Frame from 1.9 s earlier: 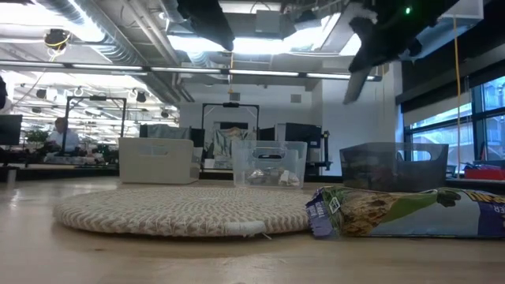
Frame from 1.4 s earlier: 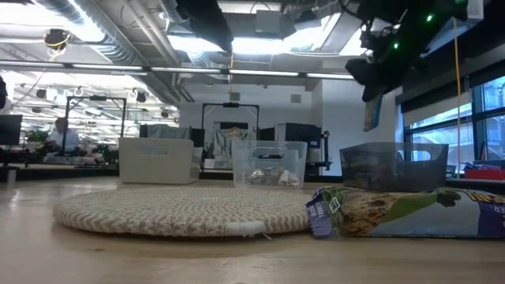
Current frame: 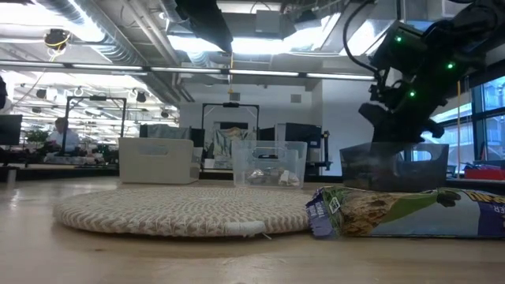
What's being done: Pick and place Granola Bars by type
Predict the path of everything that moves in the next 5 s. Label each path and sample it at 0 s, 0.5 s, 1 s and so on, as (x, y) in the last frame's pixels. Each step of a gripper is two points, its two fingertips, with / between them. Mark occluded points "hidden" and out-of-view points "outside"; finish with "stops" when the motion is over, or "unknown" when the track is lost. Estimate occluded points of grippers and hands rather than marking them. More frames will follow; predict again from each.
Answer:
robot's left gripper: (231, 51)/(229, 42) (233, 49)/(232, 40) (248, 33)/(250, 19) (253, 25)/(254, 5) (255, 61)/(253, 41) (230, 58)/(219, 32) (222, 51)/(209, 21) (221, 53)/(207, 23) (221, 53)/(208, 23) (222, 53)/(210, 25) (224, 55)/(213, 28)
robot's right gripper: (370, 156)/(381, 157) (334, 106)/(341, 112) (344, 73)/(342, 84) (358, 55)/(350, 68) (379, 55)/(360, 68) outside outside/(332, 38) (429, 4)/(367, 97) (451, 124)/(389, 147) (449, 245)/(383, 220) (420, 250)/(388, 234)

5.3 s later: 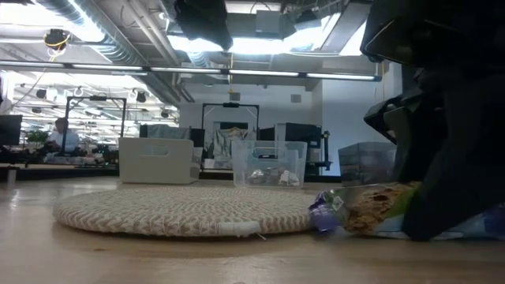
green, blue and purple granola bar: (415, 211) (426, 73) hidden hidden hidden hidden hidden (276, 11) (211, 87) (177, 142) (170, 155)
robot's left gripper: (227, 49)/(218, 23) outside outside outside outside outside outside outside (214, 70)/(218, 67) (181, 128)/(187, 127) (178, 144)/(183, 143)
robot's right gripper: (418, 244)/(396, 234) (368, 43)/(361, 51) outside outside outside outside outside outside (328, 18)/(333, 37) (328, 28)/(334, 45) (327, 28)/(334, 45)

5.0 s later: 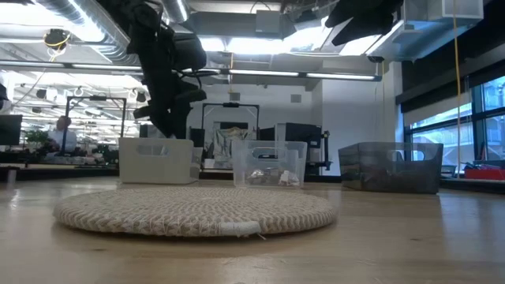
robot's left gripper: (178, 144)/(183, 143) (176, 141)/(186, 139) (191, 83)/(198, 78) (171, 47)/(170, 34) (150, 58)/(146, 45) (135, 55)/(131, 41) (139, 70)/(136, 58) (143, 86)/(141, 75) stops
robot's right gripper: (327, 28)/(334, 45) (327, 28)/(334, 45) (338, 51)/(341, 69) (367, 35)/(358, 63) (393, 42)/(381, 67) (406, 49)/(391, 74) (405, 55)/(390, 80) stops

